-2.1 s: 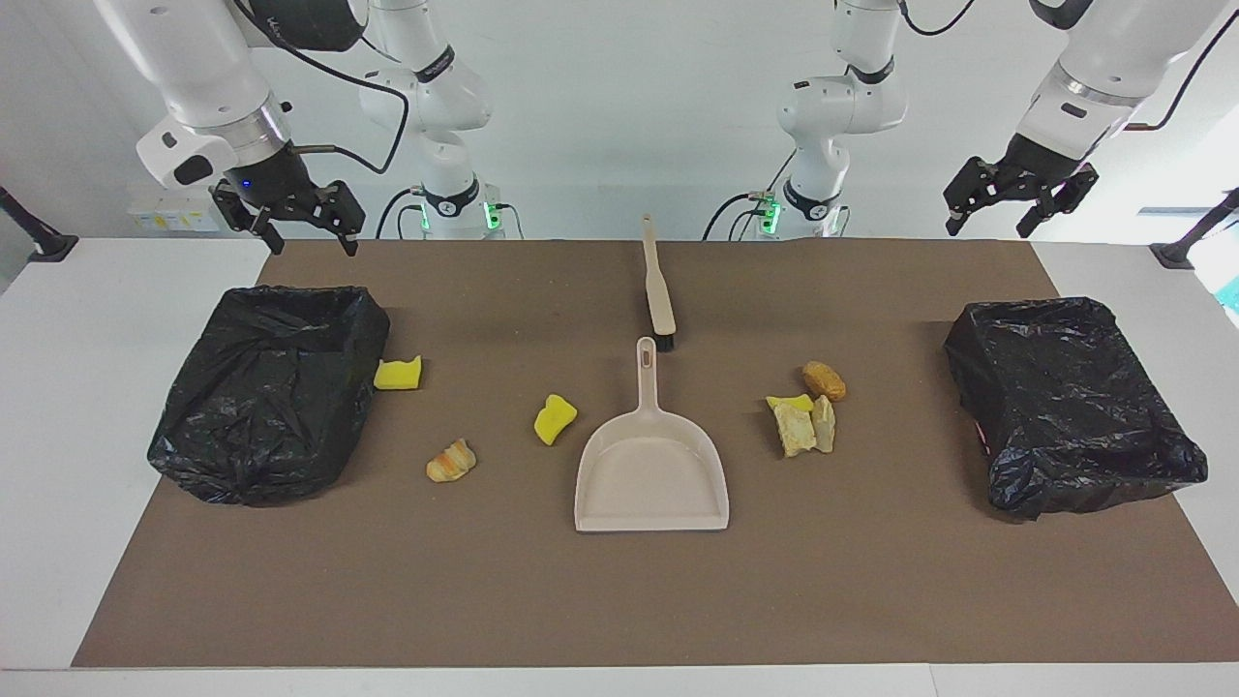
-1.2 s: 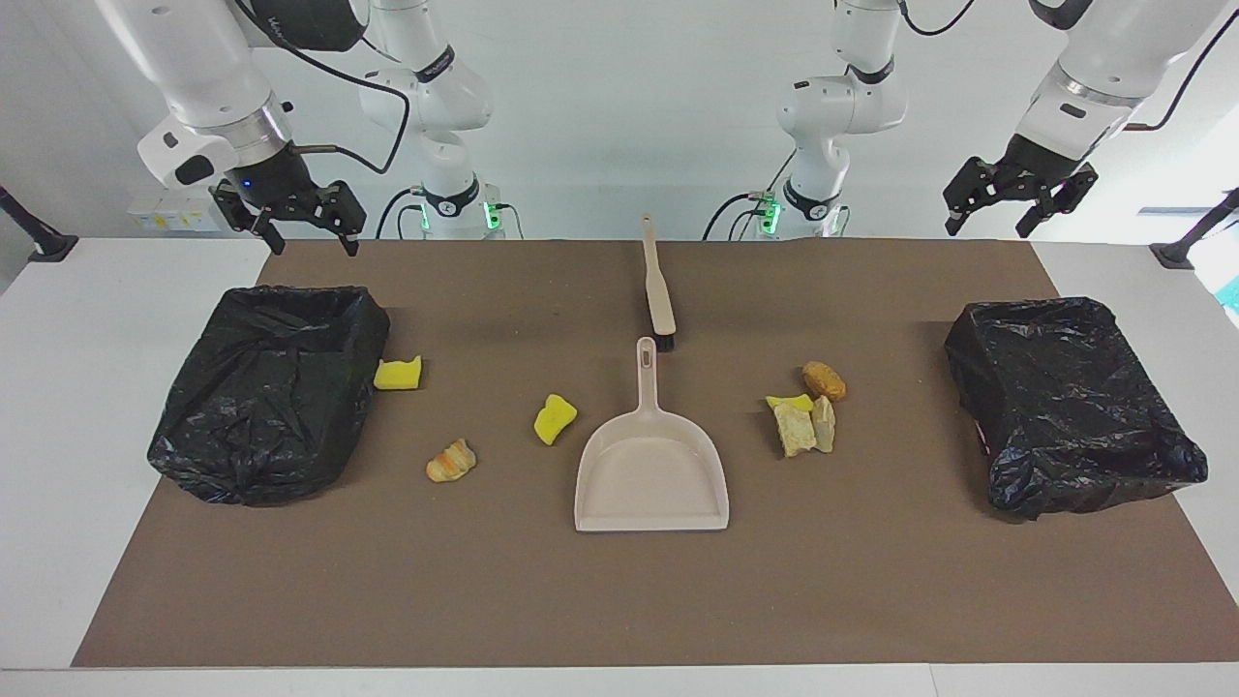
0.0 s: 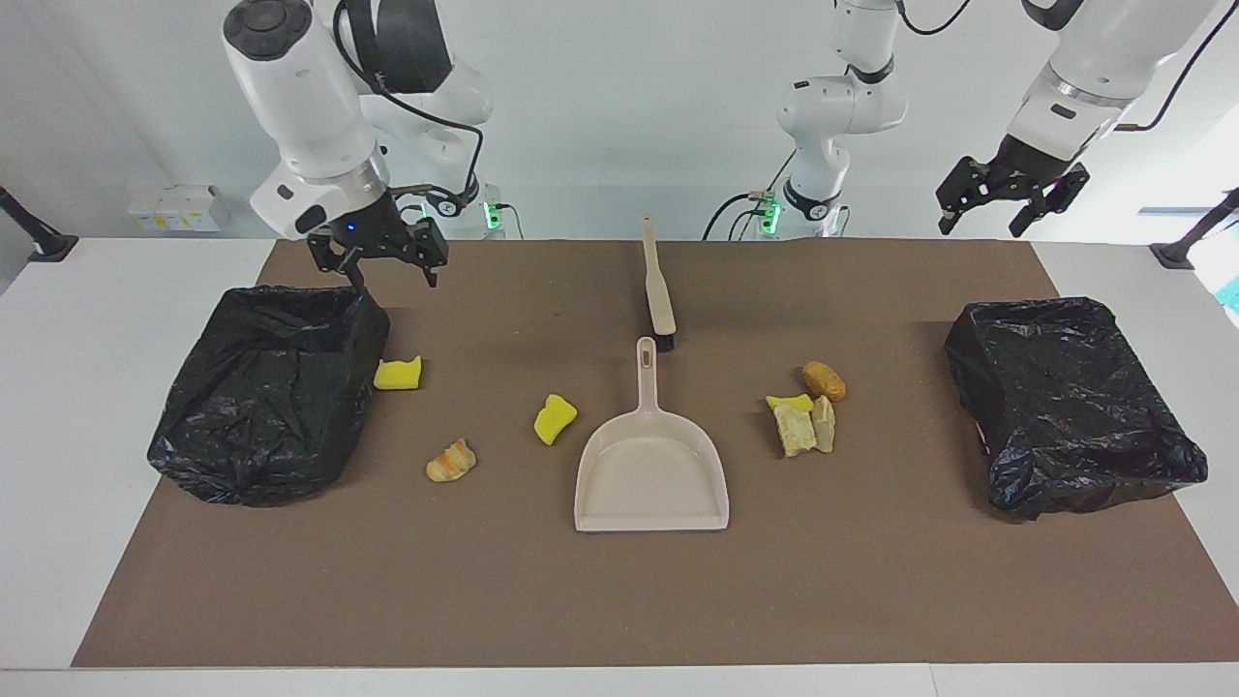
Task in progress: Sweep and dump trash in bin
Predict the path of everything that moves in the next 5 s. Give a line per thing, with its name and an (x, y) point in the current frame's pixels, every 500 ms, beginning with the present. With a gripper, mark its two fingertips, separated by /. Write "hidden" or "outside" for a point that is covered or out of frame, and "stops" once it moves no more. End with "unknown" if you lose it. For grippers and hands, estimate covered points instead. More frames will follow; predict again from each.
beige dustpan: (650, 461) (650, 461) (650, 461) (650, 461) (650, 461) (650, 463) (639, 461) (602, 444) (560, 432) (537, 424) (529, 419)
robot's left gripper: (949, 230)/(1015, 231) (916, 228)/(977, 227) (902, 224)/(962, 224) (900, 224)/(960, 224) (897, 223)/(958, 223) (881, 231)/(940, 233) (813, 233)/(870, 235) (745, 232)/(798, 232) (682, 238)/(732, 236) (626, 262)/(671, 257) (628, 257)/(667, 253)
robot's right gripper: (362, 286)/(429, 283) (455, 330)/(518, 328) (532, 368)/(591, 365) (612, 372)/(667, 371) (620, 382)/(661, 382) (629, 384)/(649, 384) (622, 379)/(641, 378) (554, 362)/(573, 355) (492, 359)/(509, 349) (460, 360)/(475, 348) (450, 358)/(465, 345)

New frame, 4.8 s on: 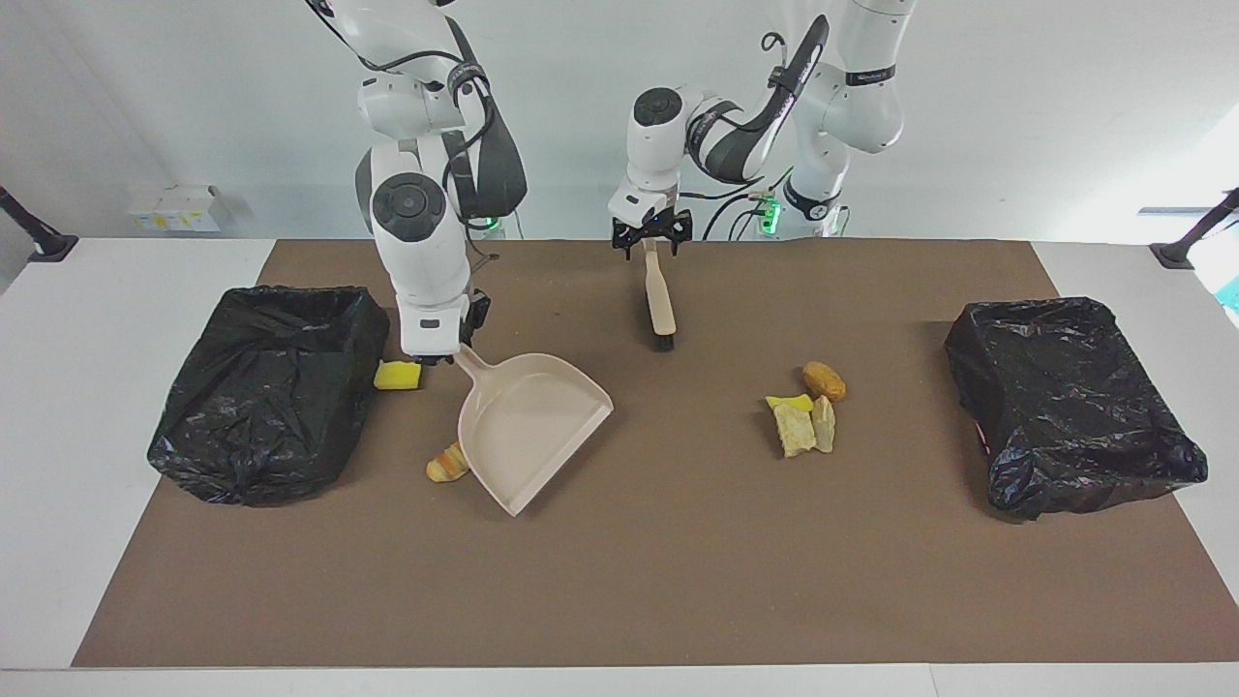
beige dustpan: (529, 420) (529, 418) (537, 417) (578, 403) (601, 392) (610, 392) (615, 396) (623, 392) (639, 386) stops
beige hand brush with black bristles: (658, 290) (658, 290) (665, 280) (734, 275) (831, 310) (898, 353) (886, 383) (840, 390) (772, 383) (725, 375) (747, 343)
yellow sponge piece: (790, 405) (790, 405) (790, 405) (790, 405) (790, 405) (790, 405) (790, 405) (782, 406) (726, 408) (665, 410) (652, 410)
large striped bread piece: (796, 430) (796, 430) (796, 430) (796, 430) (796, 430) (796, 430) (796, 430) (788, 433) (754, 460) (744, 467) (743, 467)
pale bread piece: (823, 424) (823, 424) (823, 424) (823, 424) (823, 424) (823, 424) (823, 424) (815, 424) (753, 418) (711, 412) (694, 413)
brown oval nugget: (825, 379) (825, 379) (825, 379) (825, 379) (825, 379) (825, 379) (825, 379) (804, 378) (761, 365) (751, 362) (751, 362)
robot's left gripper: (626, 258)/(669, 254) (640, 256)/(655, 255) (647, 247)/(659, 246) (710, 228)/(723, 227) (807, 252)/(821, 250) (879, 300)/(893, 298) (864, 333)/(878, 332) (826, 340)/(839, 339) (759, 334)/(772, 335) (709, 328)/(722, 329) (720, 292)/(733, 291)
robot's right gripper: (449, 360)/(464, 347) (450, 357)/(465, 344) (455, 357)/(470, 344) (492, 362)/(503, 347) (513, 367)/(519, 351) (534, 375)/(537, 359) (536, 387)/(539, 372) (545, 385)/(547, 370) (560, 383)/(562, 368) (572, 384)/(574, 370) (572, 385)/(573, 370)

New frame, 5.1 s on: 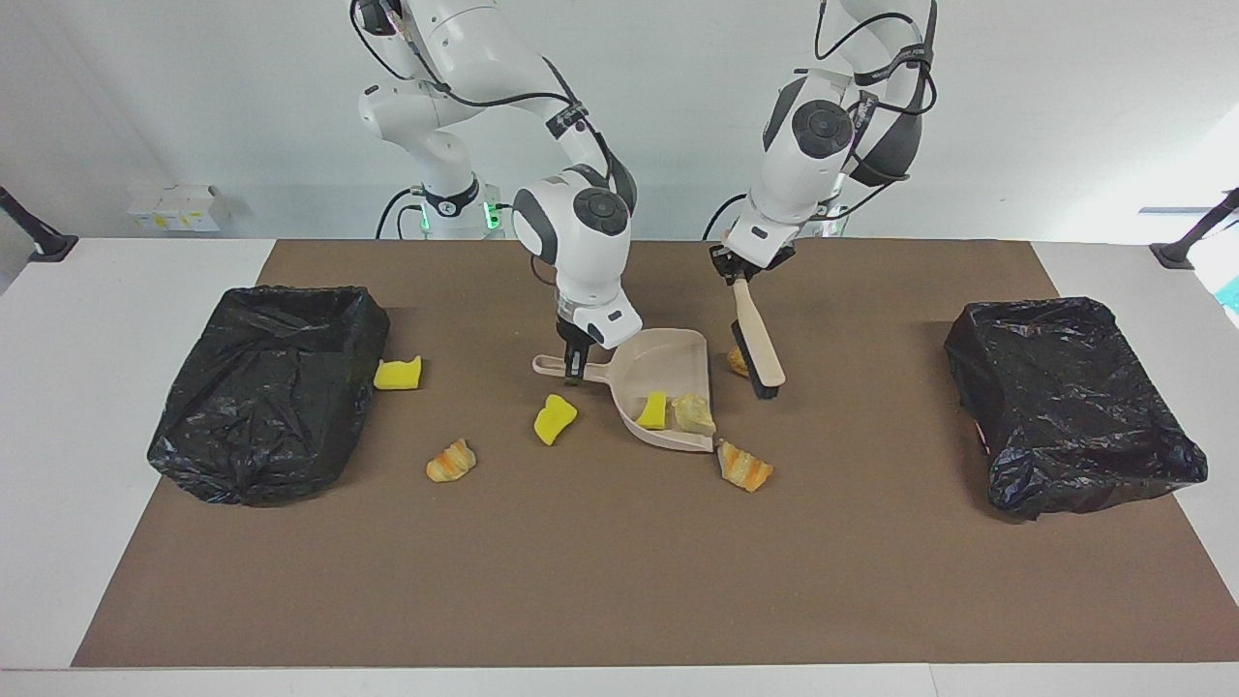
beige hand brush with black bristles: (755, 335) (780, 321) (737, 323) (702, 328) (724, 346) (791, 405) (807, 449) (777, 439) (741, 399) (703, 372) (698, 366)
yellow sponge piece: (652, 410) (631, 405) (629, 406) (632, 408) (633, 409) (633, 409) (633, 409) (633, 409) (631, 402) (625, 364) (623, 356)
large striped bread piece: (743, 467) (743, 467) (743, 467) (743, 467) (743, 467) (743, 467) (742, 466) (731, 456) (700, 433) (653, 419) (643, 416)
pale bread piece: (691, 414) (671, 409) (668, 410) (671, 414) (672, 414) (672, 414) (672, 414) (671, 415) (663, 411) (635, 390) (629, 385)
brown oval nugget: (751, 362) (751, 362) (715, 359) (666, 363) (655, 363) stops
robot's left gripper: (729, 283)/(743, 281) (754, 274)/(766, 269) (719, 279)/(731, 277) (684, 283)/(697, 283) (698, 293)/(711, 294) (805, 358)/(820, 363) (830, 408)/(844, 414) (805, 394)/(819, 401) (756, 348)/(768, 353) (712, 324)/(724, 330) (722, 303)/(737, 305)
robot's right gripper: (571, 385)/(573, 370) (551, 377)/(552, 362) (548, 376)/(550, 362) (552, 379)/(554, 364) (554, 378)/(557, 363) (554, 378)/(557, 364) (554, 378)/(557, 364) (554, 378)/(557, 364) (554, 378)/(556, 363) (554, 378)/(556, 363) (532, 381)/(535, 366)

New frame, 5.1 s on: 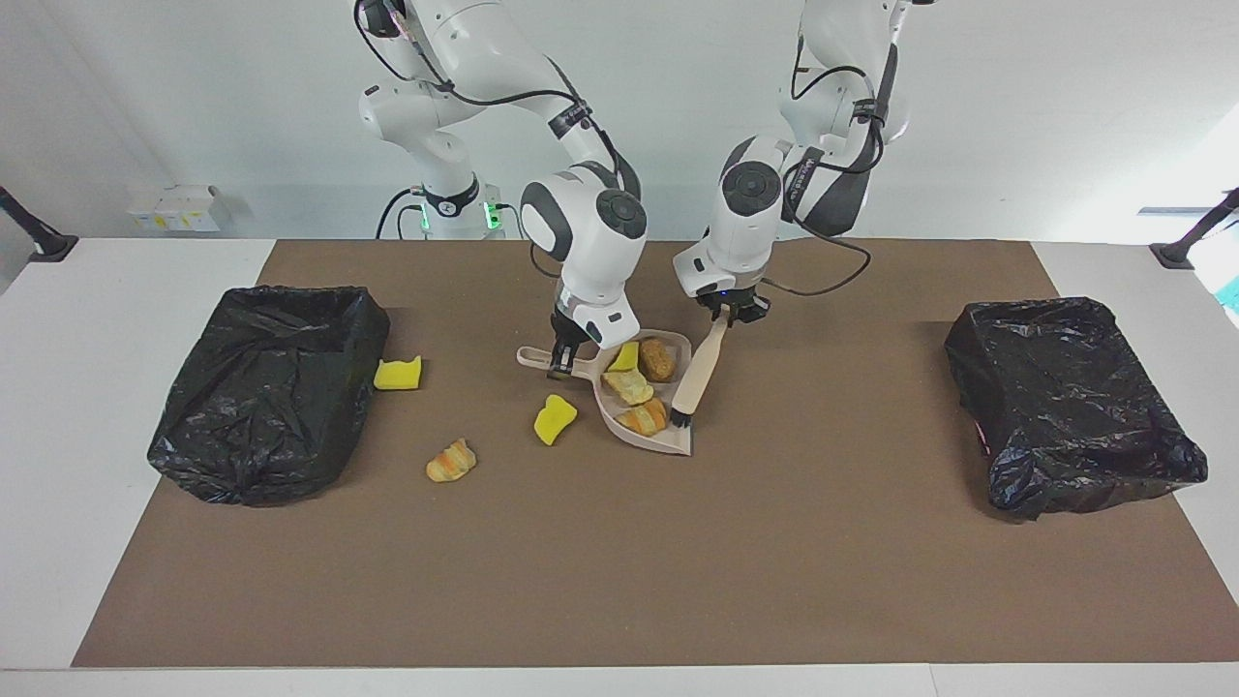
beige dustpan: (631, 385) (547, 377) (513, 374) (346, 372) (215, 361) (193, 351) (184, 337) (181, 323) (232, 331) (362, 364) (490, 381)
beige hand brush with black bristles: (699, 366) (732, 305) (720, 296) (660, 301) (649, 309) stops
yellow sponge piece: (623, 356) (543, 344) (508, 341) (350, 336) (231, 323) (231, 320) (261, 338) (273, 353) (265, 356) hidden (265, 356)
large striped bread piece: (643, 416) (559, 413) (523, 412) (341, 410) (198, 400) (213, 402) (259, 416) stops
pale bread piece: (629, 385) (547, 377) (512, 374) (342, 368) (214, 355) (229, 359) (273, 380) (277, 385) (277, 385) hidden (277, 385)
brown oval nugget: (656, 358) (576, 345) (542, 341) (386, 341) (269, 336) (275, 339) (304, 345) (308, 331) (308, 331) hidden (308, 331)
robot's left gripper: (728, 290)/(743, 291) (725, 248)/(739, 248) (656, 259)/(669, 258) (636, 263)/(648, 263) (634, 270)/(646, 270) (632, 274)/(647, 273) (625, 266)/(672, 263) (685, 264)/(735, 261) (786, 262)/(838, 260) (870, 265)/(925, 264) (908, 276)/(970, 278)
robot's right gripper: (516, 380)/(520, 364) (446, 369)/(451, 352) (333, 367)/(340, 349) (179, 341)/(195, 325) (101, 313)/(118, 298) (78, 295)/(96, 280) (81, 263)/(101, 249) (78, 239)/(100, 227) (159, 262)/(180, 250) (301, 275)/(324, 269) (485, 290)/(505, 289)

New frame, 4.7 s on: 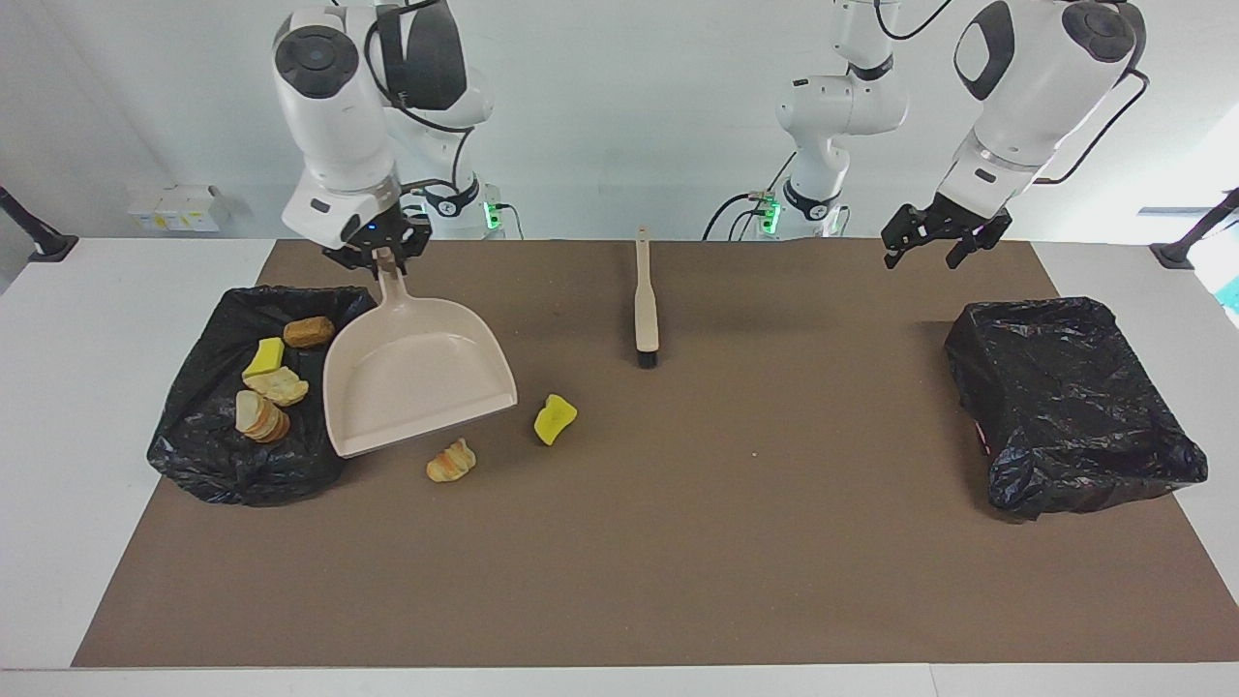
beige dustpan: (412, 366) (533, 389) (570, 403) (620, 442) (657, 470) stops
robot's left gripper: (890, 264)/(947, 263) (912, 278)/(975, 280) (924, 247)/(989, 250) (927, 249)/(993, 252) (925, 247)/(991, 250) (914, 261)/(981, 264) (792, 300)/(857, 305) (699, 355)/(760, 357) (638, 393)/(693, 394) (621, 382)/(669, 384) (642, 387)/(660, 388)
robot's right gripper: (371, 275)/(393, 271) (529, 306)/(549, 305) (602, 345)/(621, 345) (638, 384)/(657, 384) (633, 385)/(671, 385) (616, 339)/(671, 339) (621, 282)/(672, 286) (617, 258)/(663, 262) (622, 258)/(663, 262) (631, 262)/(652, 264) (630, 258)/(643, 260)

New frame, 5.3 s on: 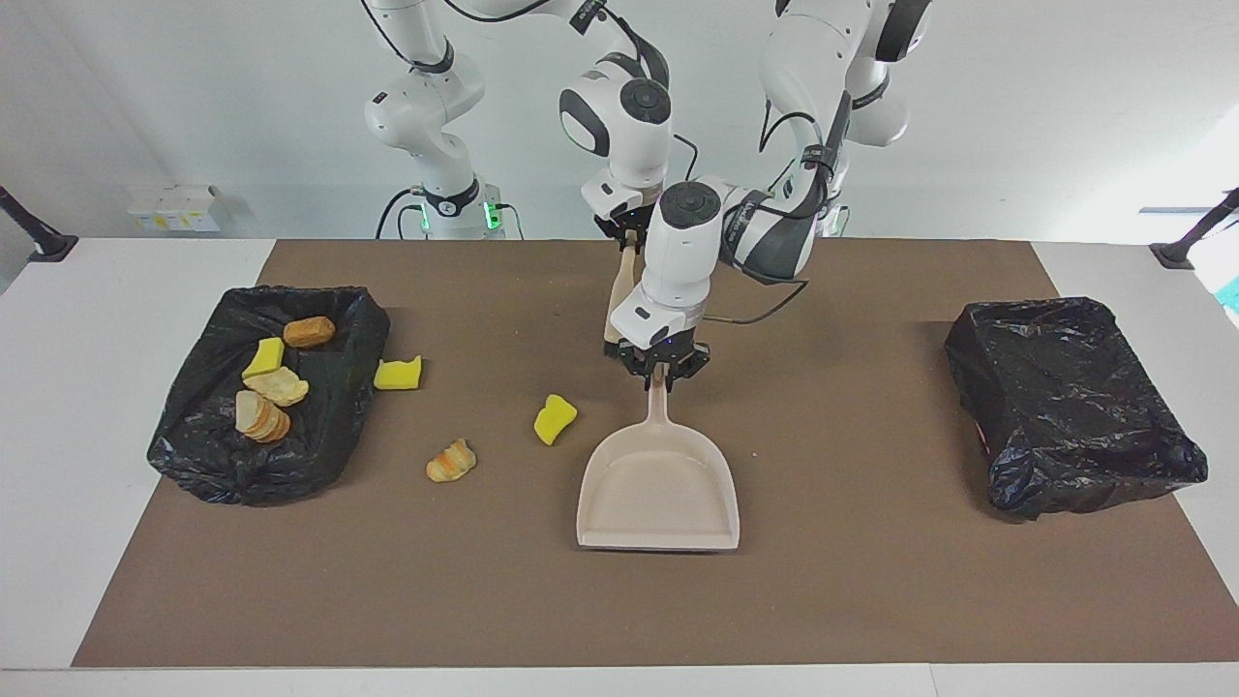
beige dustpan: (658, 478) (658, 467) (715, 447) (726, 397) (723, 387) (702, 393) (690, 393) stops
beige hand brush with black bristles: (621, 290) (583, 292) (538, 327) (445, 339) (421, 339) (400, 337) (467, 365) (441, 384) (418, 394) (458, 400) (531, 404)
rectangular yellow sponge piece: (397, 374) (397, 374) (397, 374) (397, 374) (397, 374) (399, 374) (467, 407) (469, 409) (467, 409) (492, 412) (564, 416)
heart-shaped yellow sponge piece: (554, 418) (554, 418) (554, 418) (554, 418) (554, 418) (554, 418) (554, 418) (554, 418) (554, 418) (554, 418) (604, 415)
small croissant piece: (451, 461) (451, 461) (451, 461) (451, 461) (451, 461) (451, 461) (451, 461) (451, 461) (451, 461) (478, 461) (554, 462)
robot's left gripper: (648, 389)/(667, 390) (690, 376)/(707, 382) (780, 369)/(795, 382) (808, 336)/(818, 351) (781, 339)/(790, 353) (763, 338)/(773, 351) stops
robot's right gripper: (622, 249)/(635, 251) (584, 244)/(598, 245) (532, 278)/(547, 278) (456, 284)/(470, 289) (418, 280)/(431, 286) (439, 299)/(453, 304) (487, 308)/(501, 312) (449, 324)/(464, 326) (422, 340)/(437, 341) (461, 346)/(475, 346) (532, 351)/(546, 352)

